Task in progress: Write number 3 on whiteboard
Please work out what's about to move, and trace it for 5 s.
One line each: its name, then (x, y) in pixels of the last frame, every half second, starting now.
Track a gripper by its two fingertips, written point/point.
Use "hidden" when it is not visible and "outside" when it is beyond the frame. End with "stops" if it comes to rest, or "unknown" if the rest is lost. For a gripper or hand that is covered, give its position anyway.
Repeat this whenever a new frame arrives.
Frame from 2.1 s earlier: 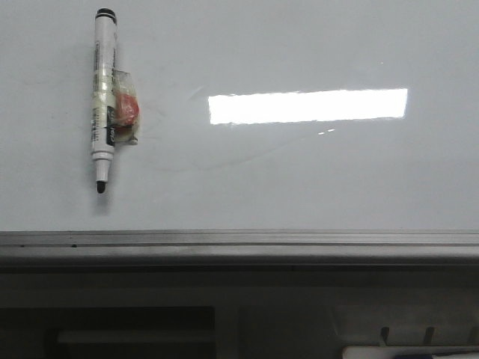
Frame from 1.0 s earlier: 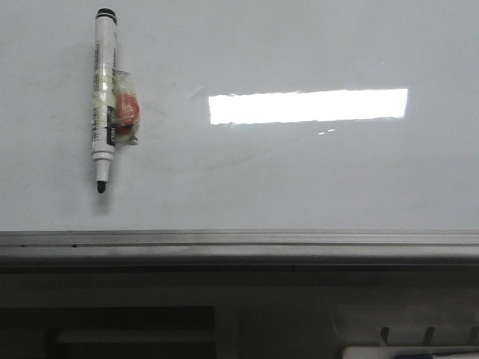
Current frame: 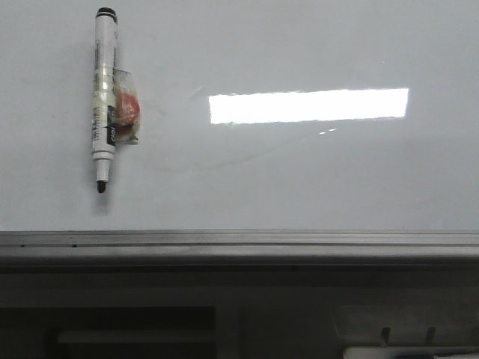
white marker with taped red magnet: (105, 101) (105, 101) (105, 101) (105, 101) (105, 101) (105, 101) (108, 104) (135, 111) (166, 89) (175, 102) (180, 123)
left gripper: outside outside outside outside (76, 149)/(52, 138) (133, 129)/(101, 120) (132, 152)/(96, 136) (129, 173)/(103, 152) (133, 167)/(114, 132) (140, 174)/(126, 132) (147, 183)/(137, 136)
right gripper: outside outside outside outside outside outside outside outside (472, 168)/(474, 112) (350, 151)/(357, 104) (199, 129)/(211, 93)

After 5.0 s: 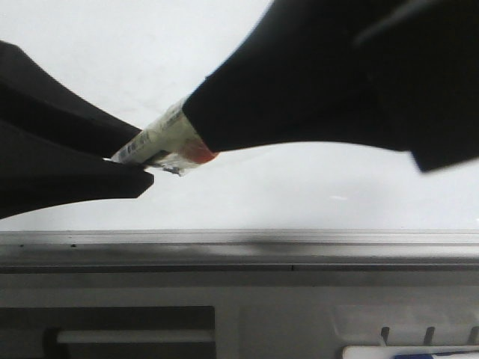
white marker with taped red magnet: (180, 123) (181, 118) (205, 39) (213, 27) (221, 14) (261, 22) (244, 55) (237, 87) (182, 73) (165, 94) (161, 97)
left gripper: (147, 183)/(137, 136) (147, 185)/(136, 133) (88, 98)/(68, 35) (61, 66)/(41, 19) (34, 35)/(13, 3) (28, 28)/(7, 0) (28, 27)/(7, 0) (28, 28)/(8, 0) (54, 60)/(32, 23) (158, 185)/(128, 120) (161, 171)/(130, 128)
right gripper: (199, 129)/(211, 93) (204, 115)/(216, 82) (225, 21)/(236, 4) (231, 11)/(238, 2) (237, 2)/(241, 0) (277, 3)/(283, 0) (254, 35)/(263, 22) (247, 66)/(258, 52) (191, 47)/(205, 33) (173, 64)/(189, 47) (180, 71)/(195, 54)

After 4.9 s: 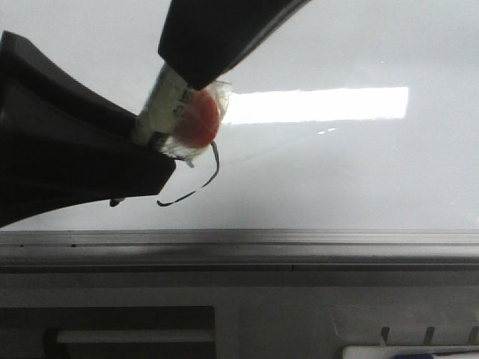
white marker with taped red magnet: (171, 99) (125, 89) (85, 90) (55, 111) (43, 119) stops
left gripper: (167, 176)/(137, 129) (136, 151)/(100, 123) (105, 141)/(66, 122) (77, 155)/(36, 128) (70, 152)/(22, 120) (63, 120)/(4, 93) outside outside outside outside outside

